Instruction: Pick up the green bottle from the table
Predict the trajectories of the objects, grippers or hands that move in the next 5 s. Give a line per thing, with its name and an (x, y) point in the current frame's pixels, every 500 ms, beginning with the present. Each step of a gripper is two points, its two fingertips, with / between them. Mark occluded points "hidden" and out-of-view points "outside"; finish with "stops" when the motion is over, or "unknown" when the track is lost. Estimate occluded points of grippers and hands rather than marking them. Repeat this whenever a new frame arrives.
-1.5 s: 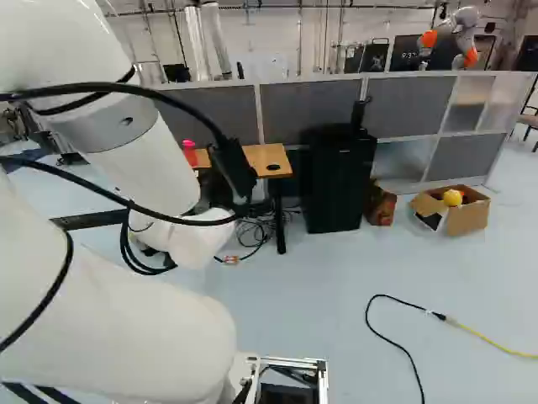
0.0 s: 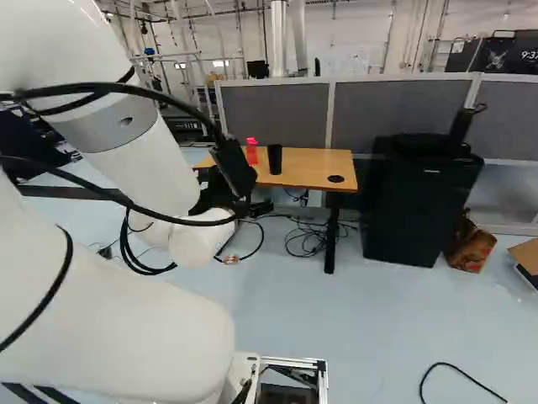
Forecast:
green bottle with orange cap: hidden hidden (248, 159) (257, 170) (265, 179) stops
black two-finger gripper: (224, 194)/(272, 204) (224, 194)/(272, 204) (224, 194)/(272, 204) (224, 194)/(272, 204) (225, 193)/(273, 203) (229, 189)/(273, 197) (233, 184)/(274, 192) (238, 181)/(276, 188) (243, 179)/(279, 186) (248, 177)/(282, 184) (251, 176)/(281, 182)

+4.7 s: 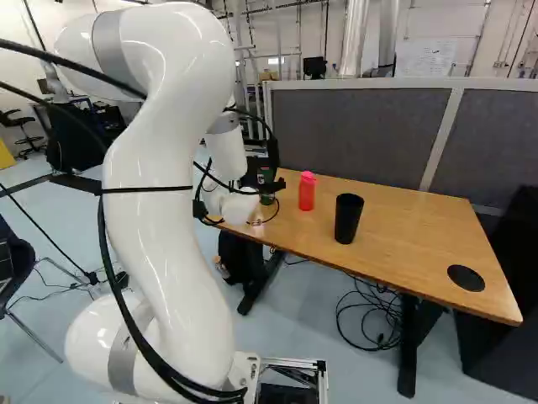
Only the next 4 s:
green bottle with orange cap: (266, 182) (264, 181) (263, 180) (258, 178) (253, 176) (250, 175) (249, 180) (248, 190) (246, 199)
black two-finger gripper: (250, 176)/(283, 183) (252, 175)/(279, 181) (254, 175)/(274, 179) (248, 173)/(270, 177) (243, 171)/(266, 176) (239, 171)/(264, 175) (238, 174)/(264, 179) (236, 184)/(262, 189) (234, 192)/(261, 198)

